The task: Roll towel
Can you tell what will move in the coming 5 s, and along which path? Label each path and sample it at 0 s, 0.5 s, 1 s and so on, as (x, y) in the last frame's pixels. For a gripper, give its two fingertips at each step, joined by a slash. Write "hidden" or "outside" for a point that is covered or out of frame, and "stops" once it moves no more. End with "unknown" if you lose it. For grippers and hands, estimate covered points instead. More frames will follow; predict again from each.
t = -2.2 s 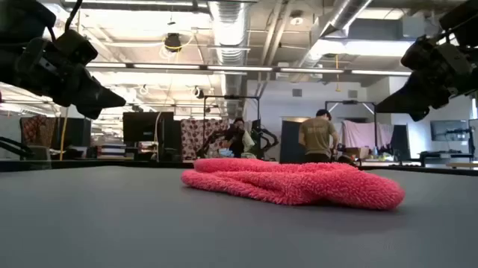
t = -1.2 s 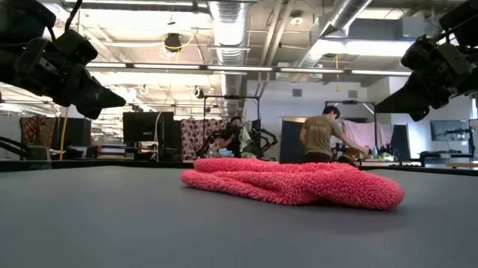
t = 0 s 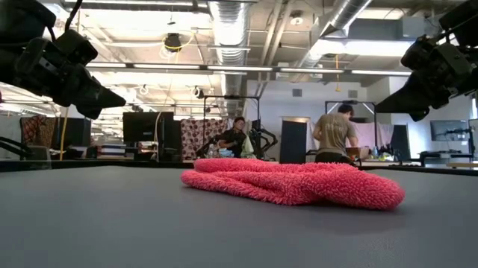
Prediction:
left gripper: (125, 102)/(123, 104) (130, 99)/(128, 101) (137, 68)/(135, 71) (159, 73)/(156, 75) (181, 80)/(179, 82) (187, 103)/(185, 106) (193, 130)/(191, 131) (190, 148)/(202, 141) (185, 165)/(203, 154) (189, 167)/(205, 157) (197, 163)/(205, 157)
right gripper: (374, 109)/(376, 111) (366, 84)/(368, 86) (353, 55)/(355, 58) outside outside outside outside outside outside outside outside

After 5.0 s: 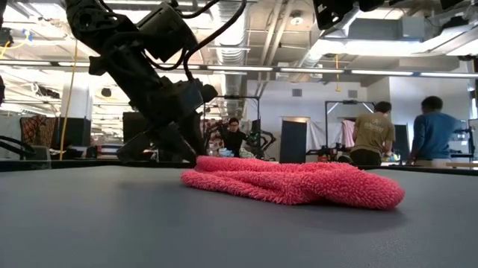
pink towel: (293, 182) (291, 179) (223, 121) (203, 100) (175, 115) (147, 129) (130, 98) (178, 114) (214, 124) (195, 138) (186, 139)
left gripper: (197, 162)/(205, 157) (198, 134)/(202, 131) (195, 0)/(199, 0) (193, 1)/(198, 0) (157, 29)/(162, 27) (122, 47)/(127, 45) (125, 0)/(131, 0) outside (150, 23)/(154, 21) (122, 59)/(127, 57) (122, 69)/(127, 68)
right gripper: outside outside outside outside outside outside outside outside outside (267, 83)/(270, 89) (217, 158)/(220, 167)

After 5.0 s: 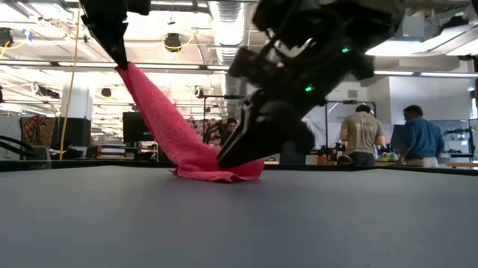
pink towel: (186, 139) (193, 128) (220, 137) (241, 151) (222, 161) (199, 165) (229, 165) (283, 169) (274, 185) (286, 170) (299, 155)
left gripper: (122, 69)/(127, 68) (125, 49)/(129, 47) (117, 72)/(121, 70) (104, 101)/(110, 98) (85, 108)/(91, 106) (36, 131)/(43, 128) (3, 157)/(7, 154) (13, 171)/(22, 169) (27, 161)/(35, 159) (43, 136)/(51, 134) (59, 111)/(66, 109)
right gripper: (217, 158)/(220, 167) (249, 151)/(252, 158) (323, 133)/(328, 138) (383, 102)/(394, 110) (337, 62)/(362, 79) (255, 142)/(260, 148) (301, 132)/(307, 139) (336, 103)/(342, 108) (302, 95)/(307, 100) (304, 84)/(309, 89) (305, 74)/(311, 77)

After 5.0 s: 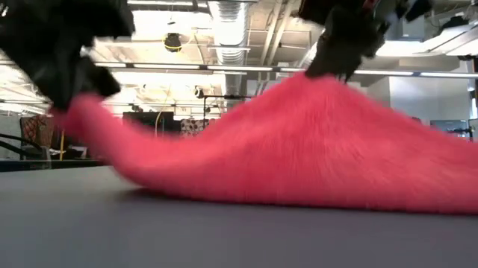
pink towel: (299, 155) (285, 131) (269, 132) (267, 165) (247, 181) (211, 171) stops
left gripper: (59, 111)/(66, 109) (117, 77)/(126, 69) (122, 109)/(127, 107) (93, 151)/(100, 149) (83, 171)/(91, 169) (98, 161)/(106, 159) (102, 155)/(109, 153) (93, 156)/(100, 154) (85, 158)/(92, 156) stops
right gripper: (305, 74)/(311, 77) (318, 67)/(323, 71) (358, 98)/(364, 103) (366, 138)/(374, 142) (345, 158)/(353, 161) (293, 152)/(296, 155) (292, 162)/(295, 165) (359, 148)/(366, 155) (368, 128)/(376, 134) (317, 134)/(329, 142) (309, 143)/(318, 149)

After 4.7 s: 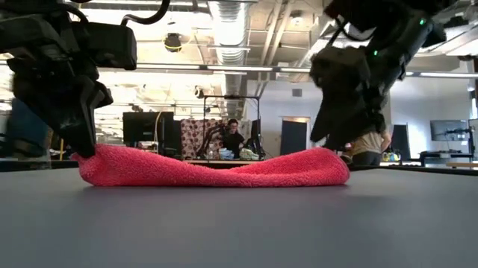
pink towel: (210, 169) (211, 167) (248, 184) (252, 186) (251, 188) (252, 188) (282, 156) (300, 150) (298, 163) (292, 155) (287, 151)
left gripper: (87, 158)/(95, 155) (87, 158)/(94, 156) (84, 159)/(92, 156) (84, 162)/(91, 159) (80, 180)/(87, 178) (80, 180)/(87, 178) (83, 150)/(91, 148) (192, 102)/(197, 99) (198, 139)/(202, 137) (160, 124)/(166, 122) (141, 114)/(147, 112)
right gripper: (311, 139)/(326, 149) (308, 145)/(312, 150) (471, 182)/(477, 190) (330, 146)/(336, 151) (312, 167)/(319, 174) (321, 177)/(330, 183) (379, 118)/(388, 124) (370, 124)/(376, 127) (361, 145)/(366, 148) (381, 131)/(388, 135) (388, 124)/(396, 128)

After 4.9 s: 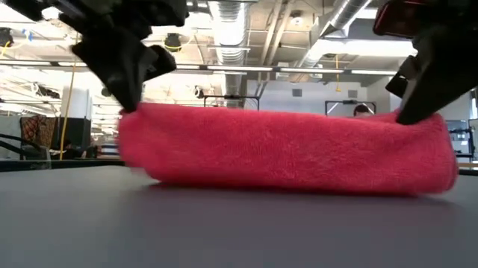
pink towel: (287, 149) (285, 158) (288, 166) (287, 173) (285, 176) (275, 177) (241, 166) (235, 165) (227, 174) (210, 179) (209, 180)
left gripper: (129, 112)/(136, 109) (186, 123)/(191, 121) (191, 147)/(195, 145) (190, 148)/(194, 146) (197, 147)/(204, 144) (175, 166)/(184, 164) (160, 133)/(166, 131) (174, 119)/(180, 116) (143, 144)/(149, 141) (95, 156)/(104, 156) (100, 159)/(111, 161)
right gripper: (397, 120)/(405, 124) (355, 141)/(361, 144) (352, 153)/(357, 156) (348, 158)/(353, 161) (344, 155)/(349, 158) (339, 163)/(344, 166) (341, 168)/(347, 171) (335, 148)/(340, 152) (319, 140)/(323, 144) (306, 156)/(311, 159) (302, 159)/(308, 163)

